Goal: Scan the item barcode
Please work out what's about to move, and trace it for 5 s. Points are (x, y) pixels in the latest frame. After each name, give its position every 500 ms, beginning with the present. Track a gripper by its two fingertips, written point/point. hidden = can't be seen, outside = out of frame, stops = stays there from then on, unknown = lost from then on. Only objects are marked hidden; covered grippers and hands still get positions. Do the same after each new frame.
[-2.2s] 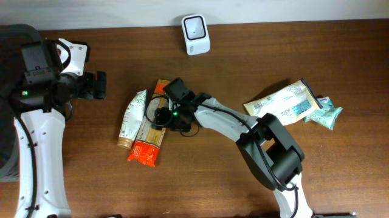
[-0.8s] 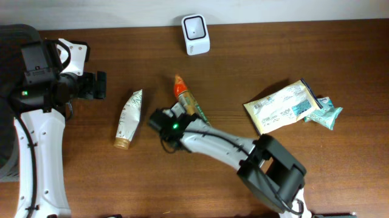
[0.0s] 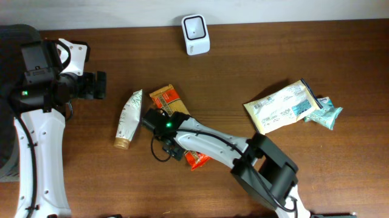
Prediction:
orange spaghetti packet: (180, 127) (179, 126) (182, 127) (192, 88) (209, 63) (203, 35) (210, 26) (209, 30) (232, 31) (298, 74) (290, 104)
pale yellow pouch: (283, 107) (283, 107) (283, 107) (283, 107) (283, 107) (283, 107) (283, 107) (283, 107) (283, 107) (280, 108) (275, 111)
robot's right gripper: (179, 149)/(194, 128) (188, 145)/(197, 130) (191, 138)/(192, 137) (194, 104)/(194, 104) (217, 84)/(218, 84) (217, 34)/(218, 34) (217, 42)/(217, 42) (219, 41)/(219, 41) (220, 52)/(221, 51) (302, 94)/(303, 94) (292, 100)/(311, 103)

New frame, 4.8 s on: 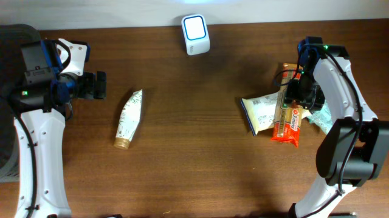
white tube with gold cap: (129, 119) (129, 119) (129, 119) (126, 121) (165, 128) (182, 135) (180, 141) (192, 116) (201, 111) (201, 113) (199, 115)
robot's right gripper: (290, 106)/(308, 109) (217, 71)/(237, 72) (116, 119)/(141, 113) (128, 119)/(135, 117) (160, 123)/(160, 123) (191, 125)/(195, 124) (164, 146)/(182, 132) (187, 115)/(187, 114) (189, 119)/(197, 109) (173, 124)/(188, 114) (203, 87)/(203, 87)

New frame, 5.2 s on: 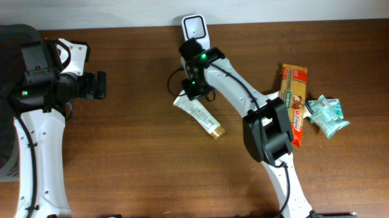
white tube with gold cap: (199, 115) (194, 133) (194, 133) (194, 133) (193, 128) (184, 126) (175, 129) (168, 131) (165, 132) (167, 131) (173, 128)
robot's right gripper: (194, 95)/(194, 95) (159, 138)/(159, 138) (229, 103)/(229, 103) (228, 140)/(229, 140) (211, 130)/(211, 130) (189, 117)/(189, 117) (180, 124)/(193, 122) (155, 135)/(174, 120) (150, 151)/(163, 131) (164, 145)/(171, 131) (171, 130)/(171, 130)

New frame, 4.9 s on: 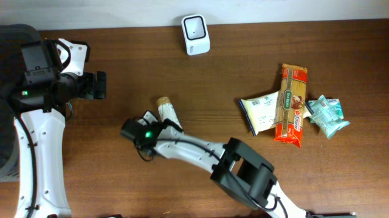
white tube with gold cap: (173, 127) (171, 129) (167, 131) (173, 120) (182, 92) (202, 63) (200, 25) (206, 33) (225, 59) (249, 91) (267, 118)
robot's right gripper: (173, 132)/(174, 131) (170, 134)/(172, 132) (168, 141)/(178, 136) (174, 139)/(174, 138) (183, 104)/(184, 104) (203, 80)/(203, 79) (210, 33)/(210, 33) (214, 40)/(214, 40) (208, 39)/(208, 39) (271, 83)/(272, 83) (258, 123)/(274, 123)

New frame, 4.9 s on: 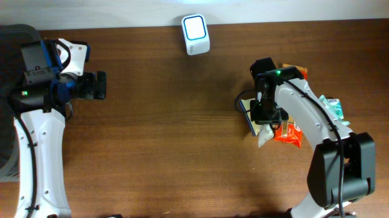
white tube with gold cap: (267, 116) (267, 126) (267, 131) stops
robot's left gripper: (70, 76)/(105, 80) (70, 76)/(105, 80) (70, 76)/(105, 80) (70, 76)/(105, 80) (70, 76)/(104, 80) (70, 76)/(104, 80) (70, 76)/(104, 80) (85, 81)/(125, 92) (104, 126)/(139, 134) (112, 134)/(145, 142) (112, 134)/(145, 142)
robot's right gripper: (262, 123)/(268, 123) (247, 85)/(269, 82) (248, 81)/(286, 73) (281, 51)/(325, 42) (267, 127)/(301, 118) (260, 137)/(291, 128) stops

